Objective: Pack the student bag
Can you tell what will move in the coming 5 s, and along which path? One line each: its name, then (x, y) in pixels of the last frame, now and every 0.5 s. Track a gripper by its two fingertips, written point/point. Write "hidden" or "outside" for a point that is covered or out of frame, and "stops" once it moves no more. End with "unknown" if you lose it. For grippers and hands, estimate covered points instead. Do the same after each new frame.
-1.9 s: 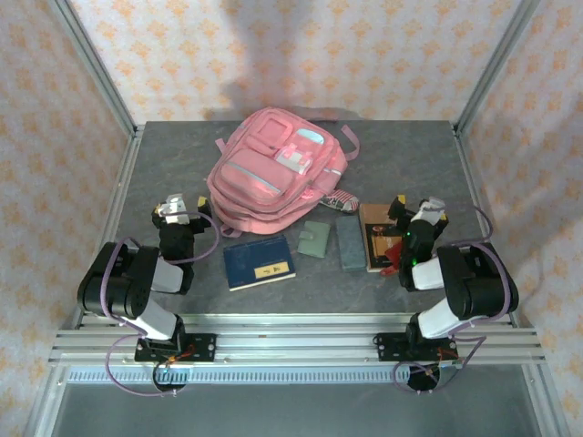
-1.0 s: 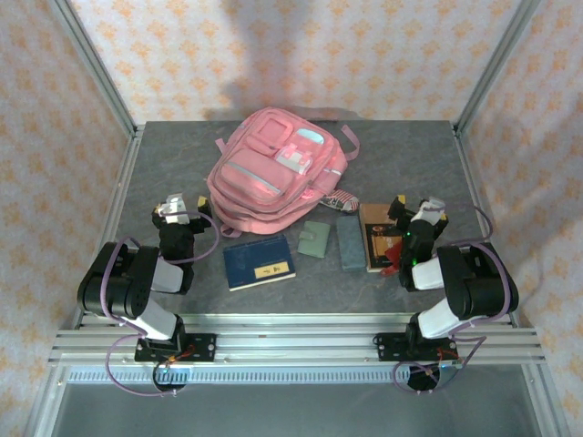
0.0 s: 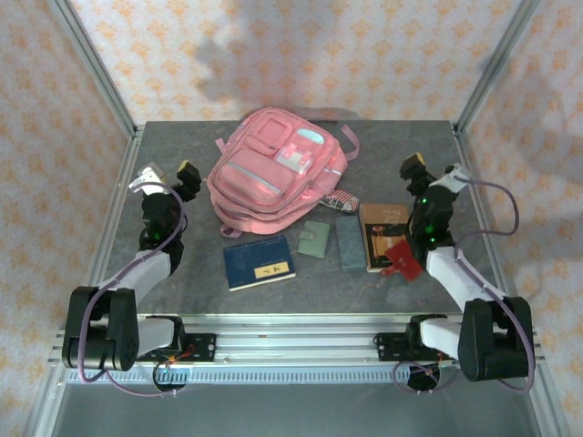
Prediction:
pink backpack: (276, 170) (276, 170) (275, 169) (294, 160) (302, 161) (298, 164) stops
robot's left gripper: (162, 175)/(186, 163) (244, 202)/(250, 198) (251, 212)/(258, 209) (252, 197)/(258, 195) (254, 173)/(263, 170) (295, 213)/(309, 215) (303, 203)/(319, 205) (311, 197)/(311, 197) (295, 202)/(295, 202) (299, 209)/(310, 210) (305, 207)/(318, 208)
robot's right gripper: (418, 157)/(443, 175) (362, 161)/(373, 171) (332, 168)/(336, 173) (341, 161)/(341, 161) (346, 169)/(346, 169) stops

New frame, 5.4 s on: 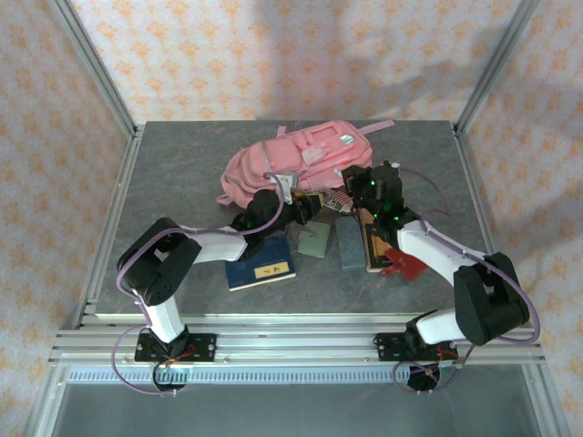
pink backpack: (295, 165) (286, 165) (277, 166) stops
robot's left gripper: (313, 194)/(321, 195) (308, 198)/(308, 198) (273, 210)/(273, 210) (277, 214)/(277, 214) (290, 209)/(290, 209) (293, 213)/(293, 213) (269, 221)/(269, 221) (252, 225)/(252, 225) (285, 214)/(285, 214) (295, 214)/(295, 214) (297, 217)/(297, 217)
robot's right gripper: (343, 170)/(343, 170) (342, 170)/(342, 170) (337, 178)/(337, 178) (331, 151)/(337, 162) (317, 185)/(325, 197) (300, 193)/(300, 193) (308, 190)/(308, 191) (314, 184)/(314, 184) (321, 151)/(327, 163) (323, 176)/(332, 189) (301, 200)/(305, 205)

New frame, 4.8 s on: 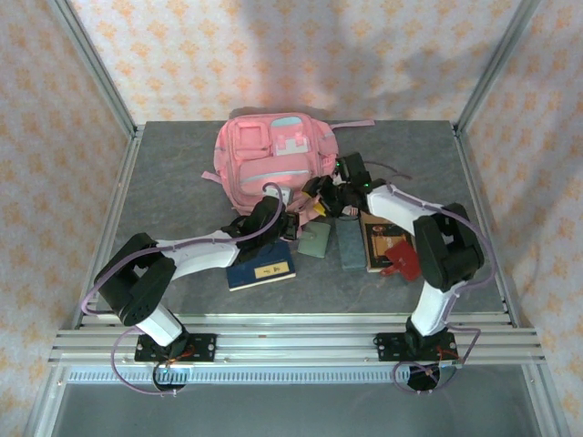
pink backpack: (275, 168) (273, 168) (272, 171) (267, 169) (263, 164) (263, 163) (261, 163) (261, 164) (265, 163) (266, 164) (266, 168)
robot's left gripper: (297, 215)/(297, 215) (294, 220)/(294, 220) (247, 220)/(247, 220) (263, 224)/(263, 224) (287, 211)/(287, 211) (289, 212)/(289, 212) (290, 214)/(290, 214) (284, 217)/(284, 217) (250, 212)/(250, 212) (280, 213)/(280, 213) (288, 212)/(288, 212)
robot's right gripper: (304, 193)/(314, 206) (302, 203)/(302, 203) (311, 200)/(312, 200) (311, 183)/(311, 184) (324, 159)/(331, 168) (324, 178)/(332, 188) (291, 197)/(299, 206) (295, 202)/(296, 203) (308, 194)/(308, 195) (323, 167)/(328, 173) (322, 189)/(328, 199)

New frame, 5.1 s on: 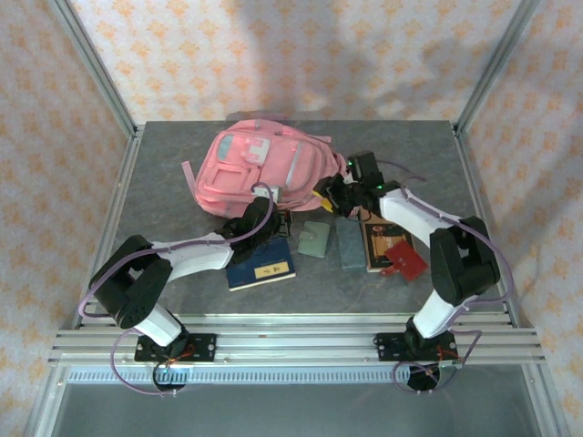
pink backpack: (266, 168) (261, 168) (261, 165) (255, 159) (258, 160) stops
dark blue book with yellow label: (259, 263) (259, 263) (259, 263) (259, 263) (259, 263) (259, 263) (258, 258) (260, 255) (263, 255) stops
robot's left gripper: (288, 212)/(288, 212) (283, 213)/(283, 213) (246, 208)/(246, 208) (226, 194)/(237, 191) (219, 215)/(235, 210) (223, 239)/(240, 235) (225, 238)/(240, 234) (239, 248)/(251, 245) (242, 255)/(252, 252) stops
robot's right gripper: (315, 192)/(322, 201) (306, 198)/(306, 198) (304, 194)/(304, 194) (293, 188)/(299, 194) (295, 200)/(304, 203) (282, 280)/(290, 278) (278, 273)/(284, 272) (281, 253)/(290, 254) (286, 250)/(293, 251) (290, 245)/(290, 245) (289, 243)/(289, 243)

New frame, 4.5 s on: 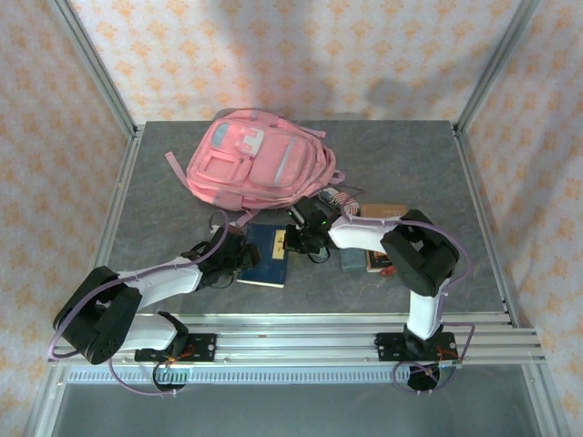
dark blue book with yellow label: (263, 255) (266, 253) (269, 251) (273, 246) (282, 231) (291, 216) (296, 212) (323, 203) (368, 187) (386, 194) (385, 198)
robot's left gripper: (243, 258)/(255, 254) (245, 258)/(252, 255) (255, 258)/(261, 255) (261, 252)/(262, 252) (263, 231)/(264, 231) (277, 219)/(277, 219) (281, 221)/(281, 221) (272, 202)/(284, 202) (278, 172)/(297, 173) (302, 169)/(318, 174) (311, 177)/(311, 178)
robot's right gripper: (290, 245)/(290, 245) (289, 244)/(289, 244) (290, 240)/(290, 240) (293, 240)/(298, 242) (304, 203)/(326, 207) (303, 218)/(315, 218) (314, 213)/(316, 212) (336, 203)/(336, 203) (383, 196)/(383, 196) (395, 200)/(395, 200) (395, 203)/(395, 203)

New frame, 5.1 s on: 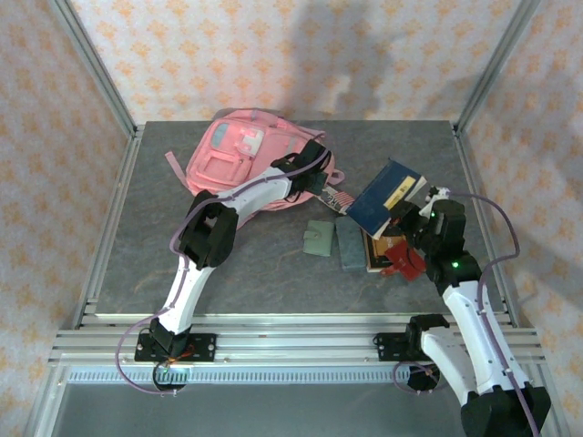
pink backpack: (261, 160) (260, 161) (257, 168) (252, 179) (251, 179) (247, 177) (247, 174) (247, 174) (251, 175) stops
dark blue book with yellow label: (384, 198) (373, 194) (365, 192) (364, 194) (364, 198) (361, 200) (343, 201) (308, 186) (273, 176) hidden hidden
robot's left gripper: (311, 178)/(311, 178) (301, 165)/(301, 165) (295, 192)/(295, 192) (285, 187)/(298, 192) (274, 190)/(289, 196) (279, 193)/(279, 193) (260, 154)/(260, 154) (251, 144)/(251, 144) stops
robot's right gripper: (394, 204)/(394, 204) (383, 201)/(383, 201) (377, 197)/(377, 197) (376, 201)/(376, 201) (377, 202)/(377, 202) (376, 205)/(376, 205) (358, 207)/(359, 207) (321, 186)/(321, 186) (279, 174)/(279, 174) (234, 160)/(234, 160) (232, 162)/(240, 172)

